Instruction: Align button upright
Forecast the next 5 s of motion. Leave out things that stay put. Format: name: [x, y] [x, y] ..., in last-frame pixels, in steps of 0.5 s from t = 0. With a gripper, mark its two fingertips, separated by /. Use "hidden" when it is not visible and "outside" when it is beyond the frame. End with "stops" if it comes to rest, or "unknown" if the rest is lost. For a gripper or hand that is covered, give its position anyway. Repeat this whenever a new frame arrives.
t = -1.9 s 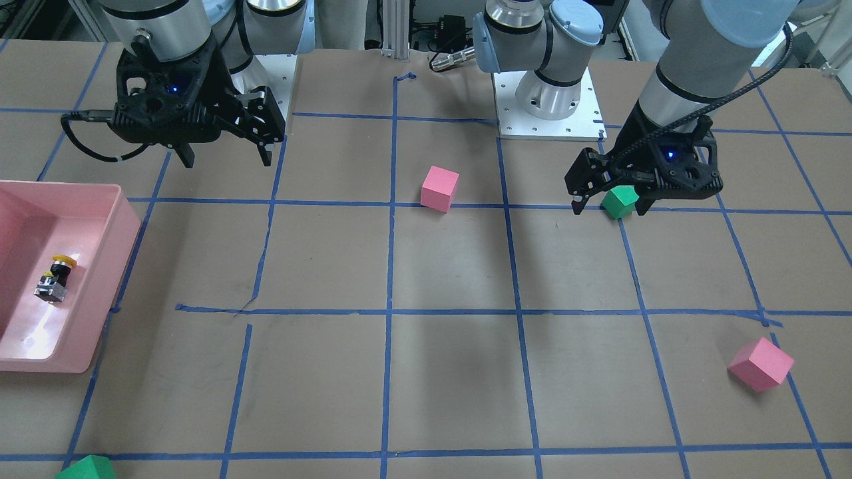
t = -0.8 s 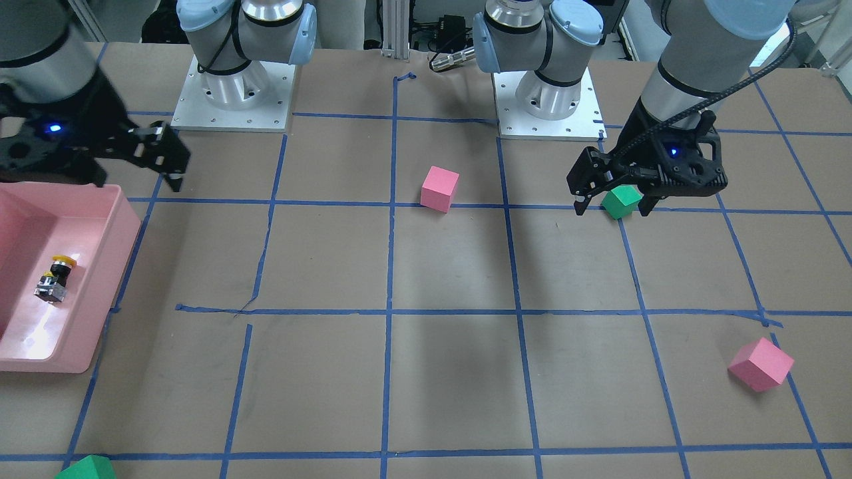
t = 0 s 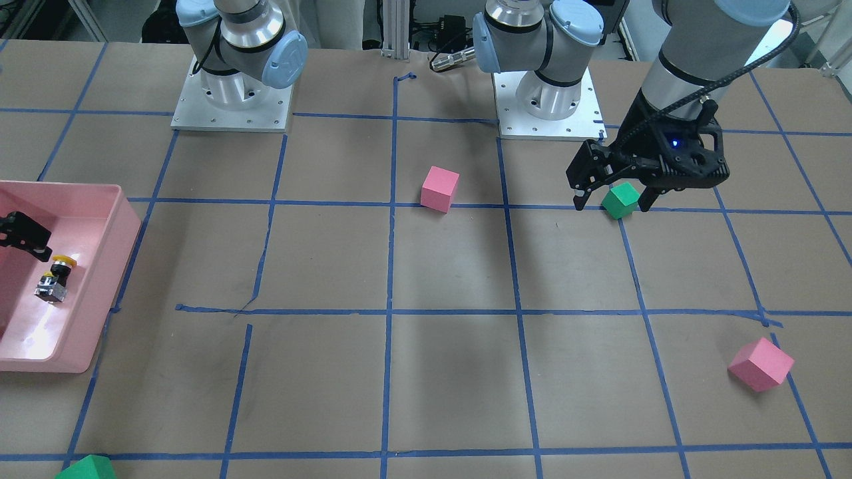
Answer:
yellow-capped push button: [55, 278] [55, 278] [55, 278] [55, 278] [55, 278] [55, 278] [72, 278] [89, 277] hidden hidden hidden
robot's right gripper: [47, 265]/outside [62, 276]/[10, 274] [72, 277]/[22, 275] [77, 277]/[28, 274] [82, 286]/[35, 284] [73, 285]/[51, 284] [57, 281]/[38, 281] [65, 274]/[43, 276] [244, 286]/[223, 288] [401, 291]/[383, 293] [423, 295]/[406, 297]

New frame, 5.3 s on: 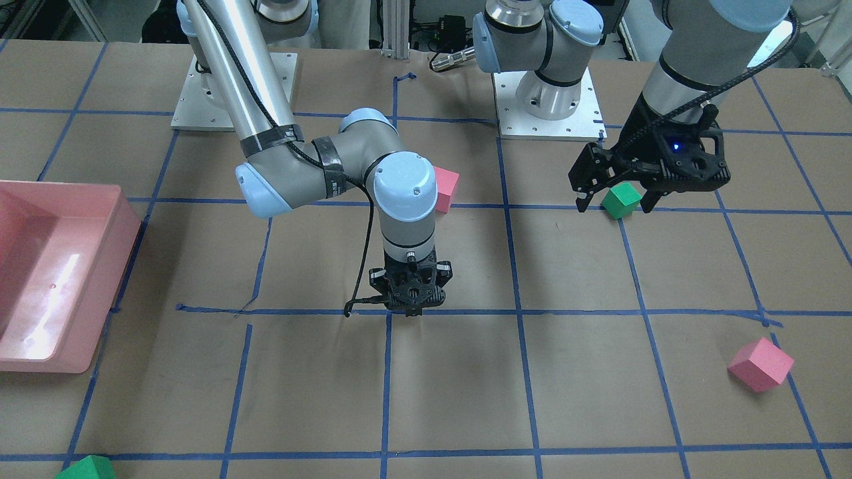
robot's left gripper: [638, 211]/[580, 210] [637, 211]/[579, 211] [637, 212]/[579, 211] [638, 213]/[580, 212] [639, 216]/[581, 215] [633, 219]/[576, 218] [576, 229]/[522, 224] [549, 235]/[496, 230] [535, 233]/[483, 227] [528, 234]/[476, 227] [515, 233]/[463, 225]
robot's right gripper: [420, 295]/[403, 296] [413, 294]/[396, 296] [422, 290]/[386, 295] [369, 253]/[312, 259] [280, 184]/[214, 191] [243, 180]/[176, 188] stops

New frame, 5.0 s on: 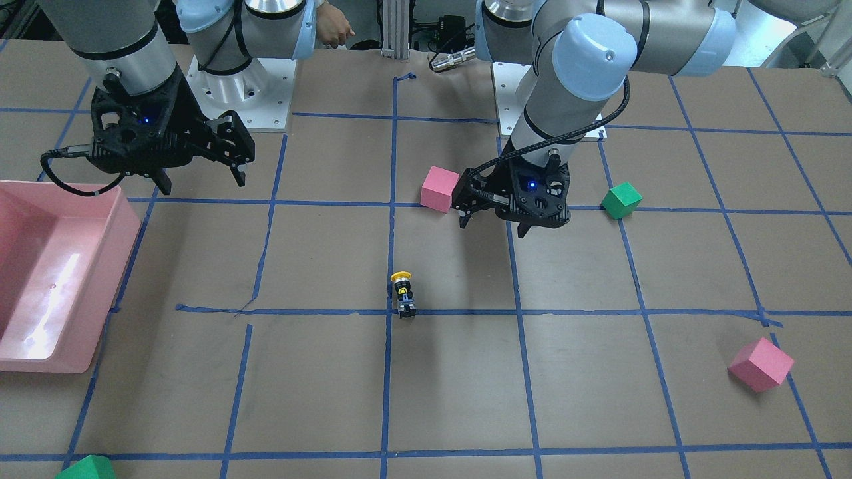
robot's left gripper: [515, 233]/[463, 225] [512, 237]/[460, 228] [511, 238]/[459, 229] [512, 238]/[460, 229] [511, 238]/[460, 229] [512, 238]/[460, 229] [488, 238]/[435, 233] [453, 242]/[403, 238] [447, 266]/[401, 264] [439, 286]/[395, 284] [428, 288]/[386, 286]

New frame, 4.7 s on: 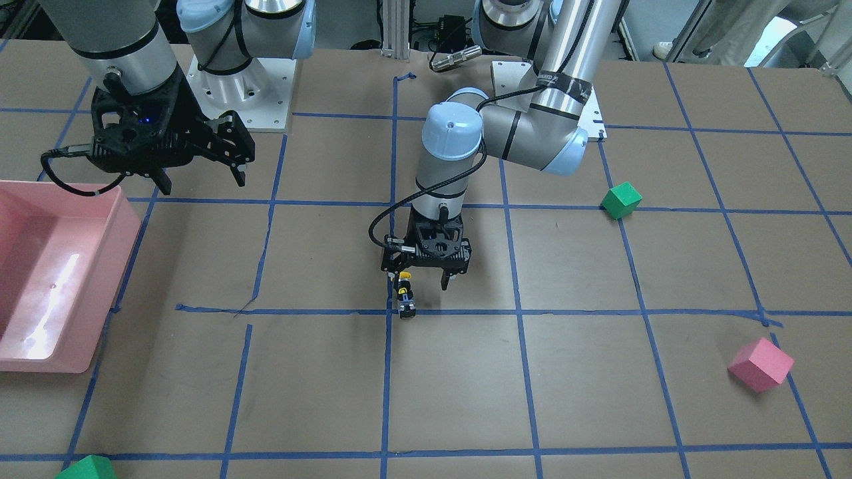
yellow-capped push button: [403, 294] [402, 293] [400, 289] [396, 276] [390, 264] stops
robot's left gripper: [433, 288]/[391, 286] [423, 288]/[386, 286] [400, 278]/[385, 277] [393, 262]/[377, 266] [388, 251]/[378, 262] [379, 244]/[373, 257] [377, 246]/[371, 260] [379, 246]/[373, 260] [401, 241]/[385, 279] [454, 283]/[439, 325] [562, 304]/[530, 333]

